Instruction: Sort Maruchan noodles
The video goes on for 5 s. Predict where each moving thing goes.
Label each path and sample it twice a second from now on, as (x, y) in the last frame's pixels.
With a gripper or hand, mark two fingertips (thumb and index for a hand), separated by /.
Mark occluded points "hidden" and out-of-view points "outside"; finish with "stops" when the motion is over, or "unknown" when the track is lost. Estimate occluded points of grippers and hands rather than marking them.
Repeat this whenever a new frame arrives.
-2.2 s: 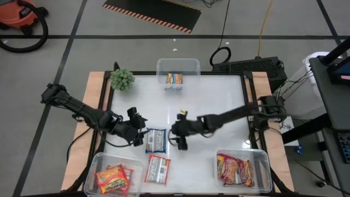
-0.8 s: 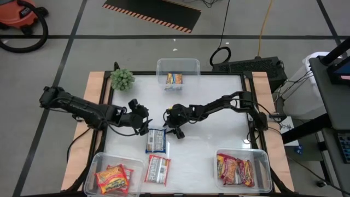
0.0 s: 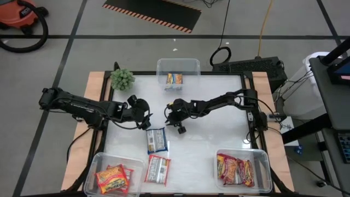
blue noodle packet: (157, 141) (157, 141) (157, 140) (157, 140) (157, 140) (157, 140) (157, 140) (156, 139) (155, 137) (156, 135) (158, 132)
robot's right gripper: (166, 125)/(165, 123) (165, 131)/(162, 125) (162, 128)/(162, 128) (159, 119)/(159, 119) (163, 125)/(162, 124) (166, 142)/(165, 138) (167, 146)/(167, 140) (167, 147)/(167, 140) (166, 133)/(166, 128) (167, 131)/(167, 131) (165, 122)/(165, 122)

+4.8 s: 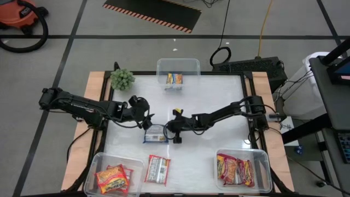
blue noodle packet: (156, 134) (161, 128) (162, 127) (164, 130) (164, 131) (163, 131) (163, 131) (162, 133) (162, 134) (163, 132) (163, 128)
robot's left gripper: (149, 106)/(154, 114) (152, 106)/(157, 115) (157, 111)/(160, 120) (158, 118)/(160, 127) (158, 118)/(159, 128) (161, 121)/(162, 130) (163, 122)/(162, 131) (162, 125)/(161, 135) (162, 129)/(160, 138) (163, 129)/(161, 137) (163, 130)/(162, 134)
robot's right gripper: (166, 127)/(166, 127) (164, 119)/(164, 119) (164, 121)/(164, 121) (164, 123)/(164, 123) (164, 123)/(164, 123) (163, 124)/(163, 124) (162, 127)/(162, 127) (162, 127)/(162, 127) (162, 127)/(162, 127) (162, 124)/(162, 124) (164, 123)/(164, 123)

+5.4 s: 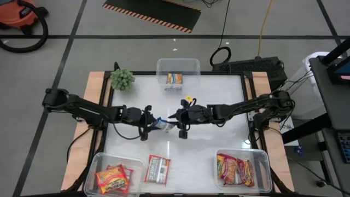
blue noodle packet: (163, 125) (161, 124) (160, 123) (159, 123) (159, 122) (161, 120) (169, 113) (173, 90) (172, 73) (172, 67) (173, 70)
human hand: outside outside outside outside outside outside outside outside outside (190, 192)/(201, 196) (190, 184)/(202, 191)
robot's left gripper: (161, 124)/(161, 129) (158, 122)/(158, 127) (159, 122)/(158, 127) (159, 121)/(158, 126) (159, 121)/(159, 127) (160, 117)/(160, 127) stops
robot's right gripper: (168, 123)/(168, 119) (166, 128)/(167, 119) (163, 129)/(163, 121) (162, 126)/(162, 122) (162, 125)/(162, 121) (166, 122)/(166, 119) (173, 116)/(173, 112) (178, 94)/(179, 90) (182, 66)/(183, 62) (174, 72)/(175, 68) (175, 73)/(176, 69)

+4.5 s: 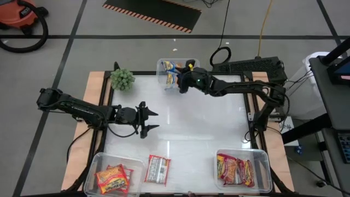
blue noodle packet: (172, 67) (173, 70) (173, 71) (173, 72) (175, 75) (180, 79) (185, 82) (188, 83) stops
human hand: (190, 192)/(201, 196) (190, 184)/(202, 191) (190, 183)/(203, 190) (189, 184)/(203, 190) (190, 185)/(202, 192) outside outside outside outside outside outside
robot's left gripper: (158, 115)/(159, 126) (158, 115)/(159, 125) (158, 115)/(159, 125) (158, 115)/(159, 125) (158, 115)/(159, 125) (158, 115)/(159, 125) (157, 117)/(158, 127) (158, 126)/(158, 136) (158, 130)/(157, 141) stops
robot's right gripper: (174, 72)/(175, 68) (175, 73)/(176, 69) (176, 74)/(177, 69) (176, 75)/(177, 70) (175, 75)/(177, 69) (173, 80)/(175, 73) (171, 107)/(172, 100) (177, 147)/(177, 139) (180, 153)/(179, 145) (171, 160)/(170, 152) (169, 164)/(167, 156)

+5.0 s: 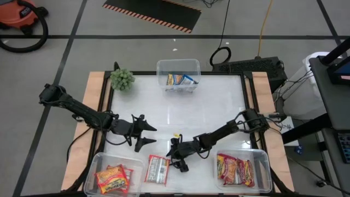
red-orange noodle packet: (157, 170) (157, 170) (157, 170) (157, 170) (157, 169) (157, 166) (161, 151) (164, 135) (164, 134) (163, 133) (163, 132)
robot's left gripper: (157, 131)/(156, 141) (157, 131)/(156, 141) (155, 132)/(155, 141) (155, 132)/(155, 142) (155, 132)/(155, 142) (154, 134)/(154, 144) (154, 135)/(154, 145) (155, 126)/(156, 136) (156, 124)/(159, 134) (158, 125)/(162, 134) (159, 125)/(162, 135)
robot's right gripper: (169, 164)/(167, 156) (167, 158)/(166, 156) (167, 156)/(167, 156) (168, 158)/(166, 152) (166, 158)/(164, 154) (163, 152)/(163, 152) (165, 137)/(165, 137) (167, 127)/(167, 127) stops

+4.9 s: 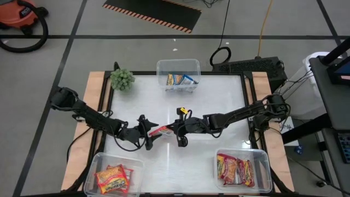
red-orange noodle packet: (162, 132) (163, 130) (163, 130) (163, 130) (161, 135) (153, 148) (131, 171) (118, 175) (121, 174) (123, 173) (126, 173)
robot's left gripper: (159, 125)/(162, 135) (159, 129)/(161, 134) (160, 130)/(160, 133) (160, 130)/(160, 133) (158, 133)/(159, 136) (148, 147)/(148, 150) (123, 168)/(121, 172) (113, 171)/(111, 174) (113, 173)/(111, 177) (115, 170)/(111, 178) (120, 167)/(116, 177)
robot's right gripper: (166, 126)/(166, 126) (166, 124)/(166, 124) (166, 124)/(166, 124) (166, 123)/(166, 123) (173, 123)/(174, 118) (181, 127)/(181, 121) (186, 139)/(186, 133) (190, 152)/(190, 146) (190, 152)/(189, 146) (185, 148)/(185, 142) (184, 148)/(183, 142)

